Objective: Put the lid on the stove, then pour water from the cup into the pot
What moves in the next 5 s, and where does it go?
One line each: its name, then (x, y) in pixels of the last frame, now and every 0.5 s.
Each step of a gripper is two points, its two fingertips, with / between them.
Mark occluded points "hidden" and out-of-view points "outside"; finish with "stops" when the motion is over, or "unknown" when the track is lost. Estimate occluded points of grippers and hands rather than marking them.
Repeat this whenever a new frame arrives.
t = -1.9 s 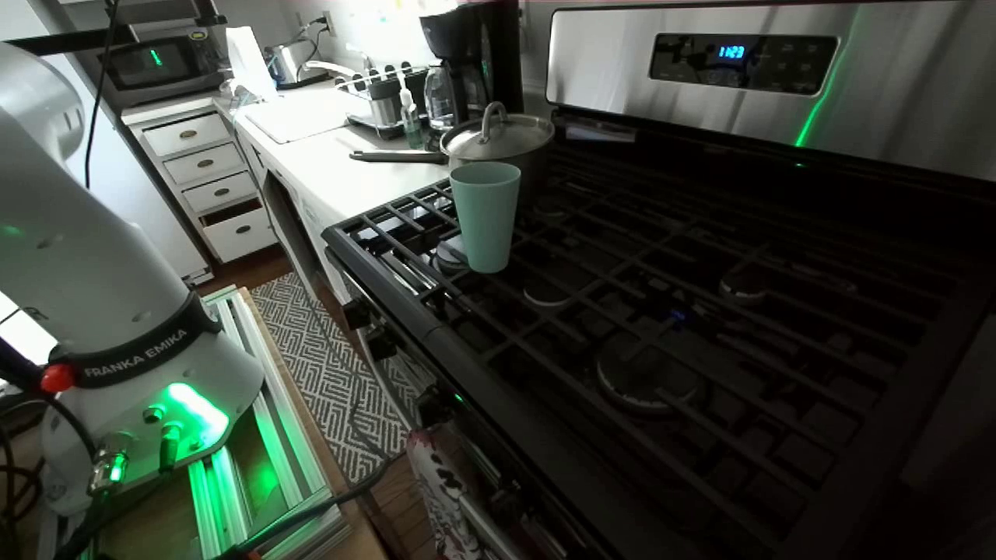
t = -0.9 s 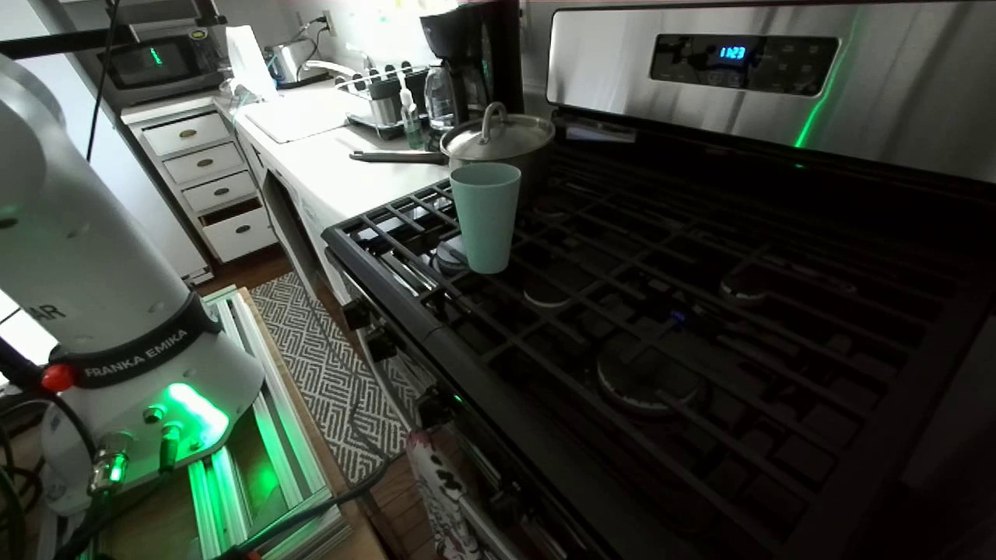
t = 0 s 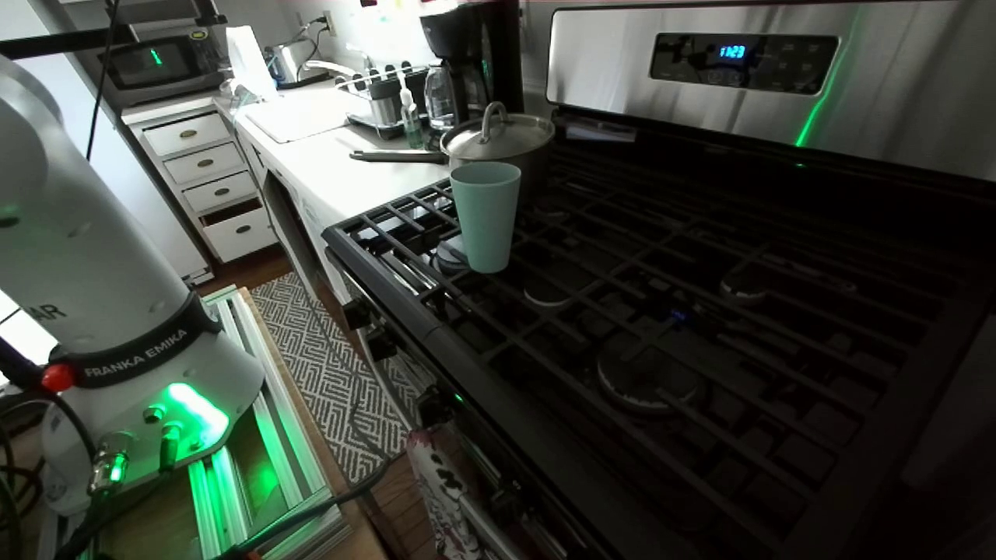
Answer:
metal pot lid: (496, 134) (496, 134) (496, 134) (496, 134) (496, 134) (496, 134) (496, 134) (494, 133) (489, 116) (500, 87) (542, 75)
gripper: (431, 2)/(377, 8) (477, 35)/(421, 35) (497, 69)/(442, 58) (495, 106)/(446, 83) (499, 118)/(457, 88) (503, 118)/(464, 87) (489, 127)/(467, 107) (482, 128)/(478, 124) (483, 118)/(480, 114) (484, 64)/(479, 61) (489, 64)/(485, 60)

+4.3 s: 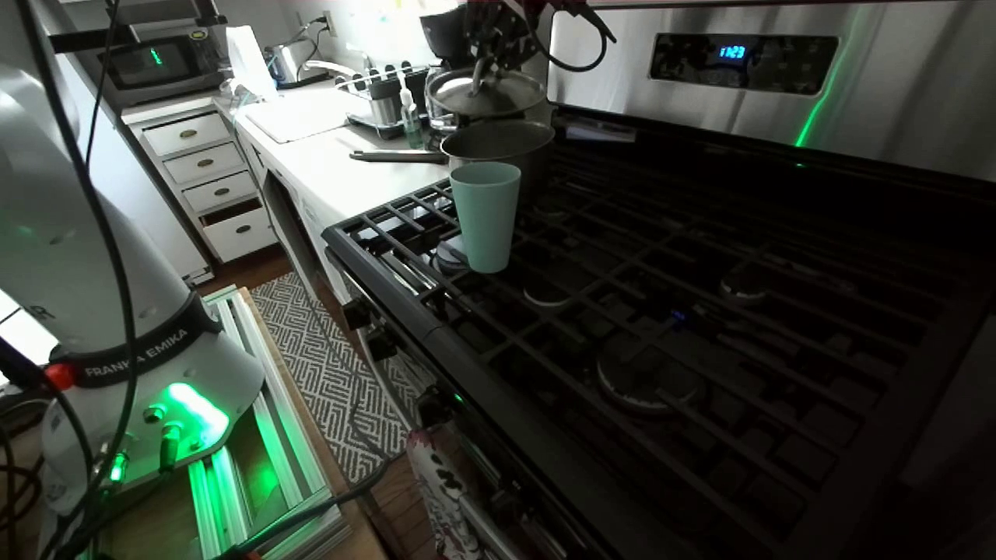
metal pot lid: (486, 90) (528, 79) (571, 68) (607, 73) (630, 110) (654, 147) (659, 194) (664, 210) stops
gripper: (481, 82)/(477, 79) (486, 60)/(482, 57) (532, 61)/(528, 57) (610, 63)/(606, 59) (640, 119)/(637, 114) (644, 138)/(642, 133) (650, 189)/(648, 185) (655, 204)/(654, 199) (658, 205)/(655, 198) (683, 204)/(669, 172) (705, 191)/(678, 147)

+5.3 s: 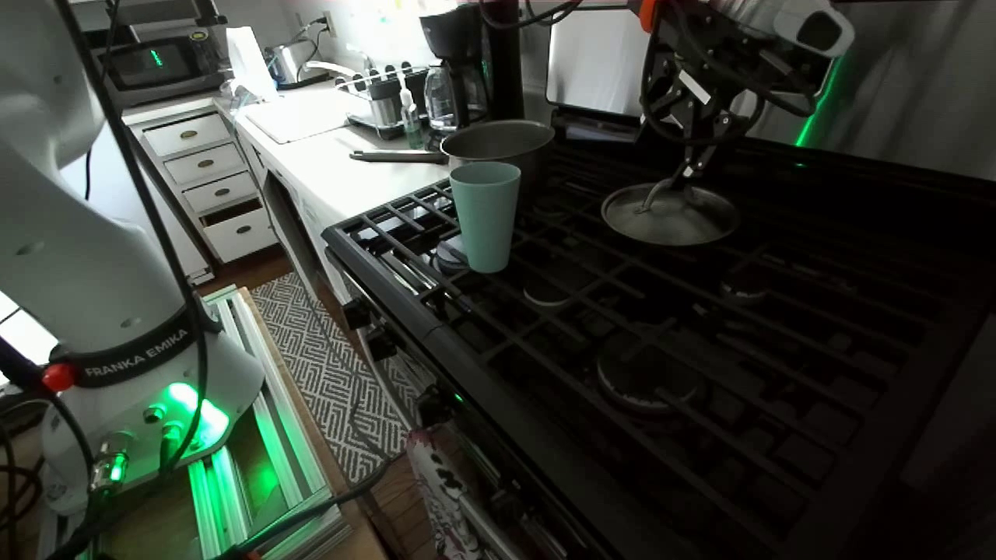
mint green cup: (486, 215) (486, 215) (486, 215) (486, 215) (486, 215) (485, 214) (485, 211) (502, 205) (517, 182) (528, 142) (538, 113)
gripper: (672, 192)/(641, 152) (658, 190)/(623, 151) (626, 182)/(575, 149) (552, 202)/(505, 164) (526, 221)/(483, 184) (513, 221)/(493, 204) (506, 213)/(503, 211) (535, 194)/(532, 193) (540, 189)/(537, 187) (559, 136)/(555, 135) (555, 76)/(552, 77)

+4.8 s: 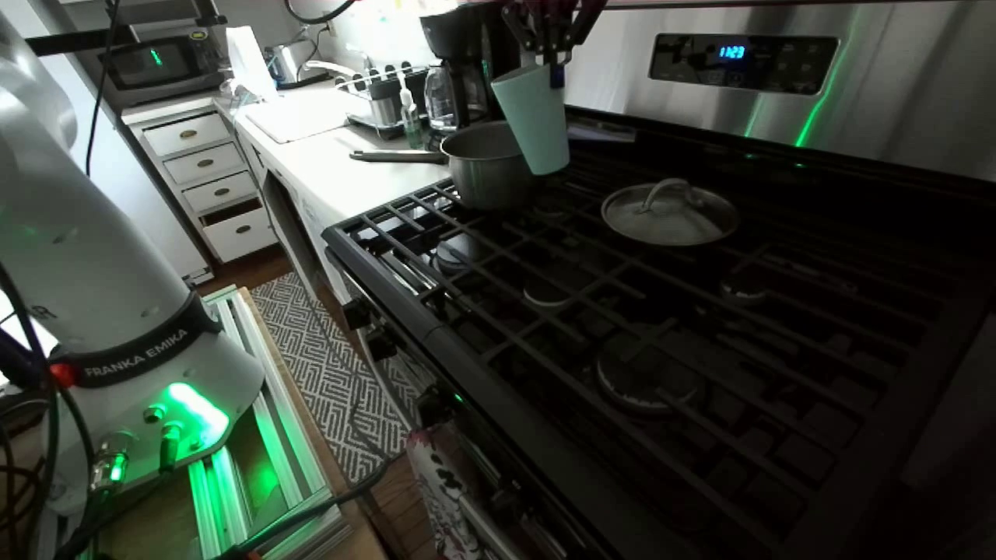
mint green cup: (535, 118) (543, 106) (550, 94) (557, 82) (562, 73) (565, 70) (562, 67) (563, 59) (564, 49) (562, 42) (558, 41)
gripper: (558, 88)/(555, 89) (559, 81)/(556, 82) (575, 60)/(572, 61) (565, 42)/(563, 44) (565, 31)/(563, 33) (560, 34)/(559, 37) (552, 37)/(551, 40) (551, 26)/(550, 29) (552, 18)/(552, 21) (542, 8)/(542, 12) (538, 5)/(538, 8)

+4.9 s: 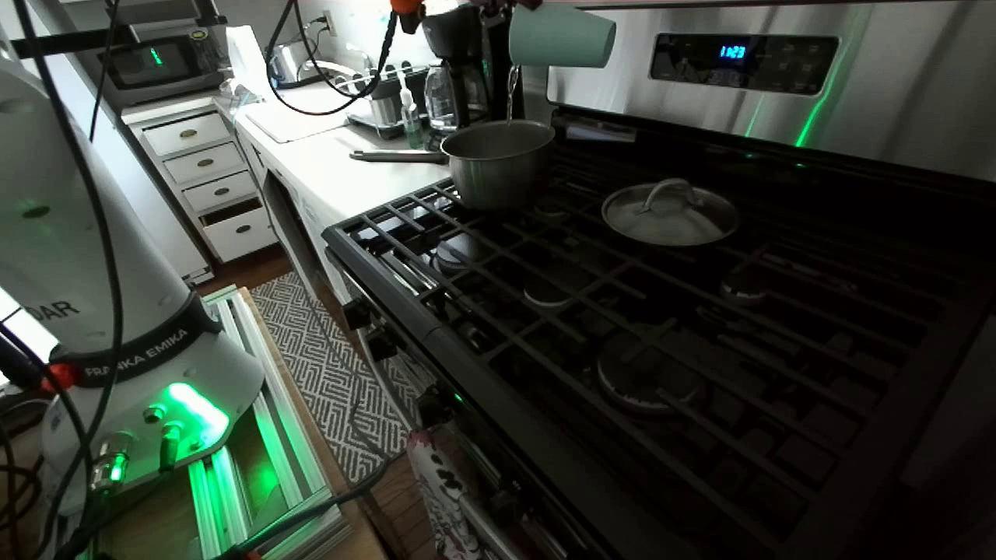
mint green cup: (559, 36) (555, 54) (552, 71) (548, 92) (544, 122) (539, 153) (518, 180) (489, 193) (475, 208) (475, 213) (482, 211)
gripper: (538, 3)/(538, 6) (535, 31)/(534, 34) (535, 55)/(534, 58) (556, 46)/(554, 48) (558, 67)/(555, 68) (562, 114)/(558, 115) (545, 158)/(542, 158) (518, 174)/(515, 174) (507, 192)/(503, 191) (508, 198)/(505, 197) (517, 195)/(513, 195)

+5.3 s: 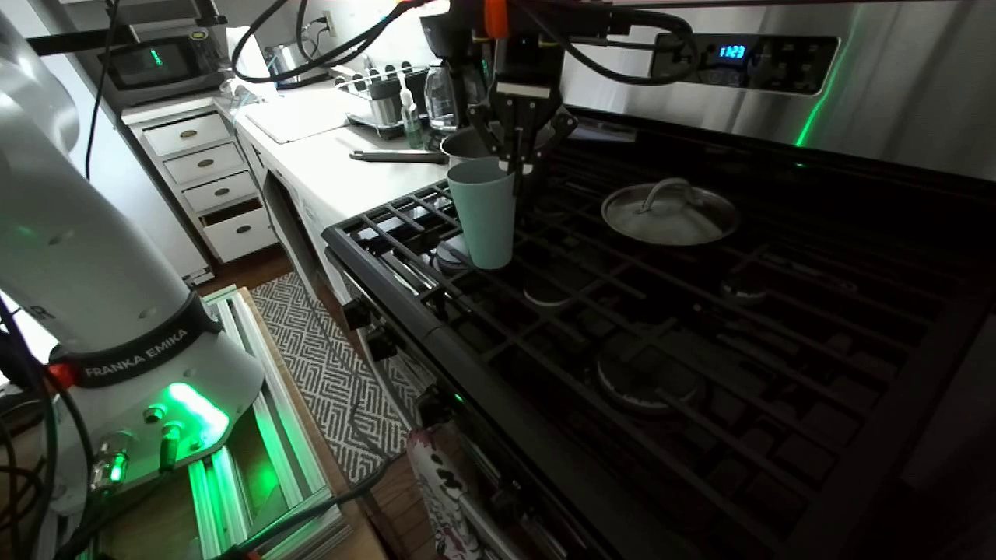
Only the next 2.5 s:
gripper: (517, 195)/(514, 195) (516, 196)/(513, 195) (533, 196)/(496, 191) (552, 182)/(483, 174) (561, 127)/(488, 127) (548, 37)/(473, 46)

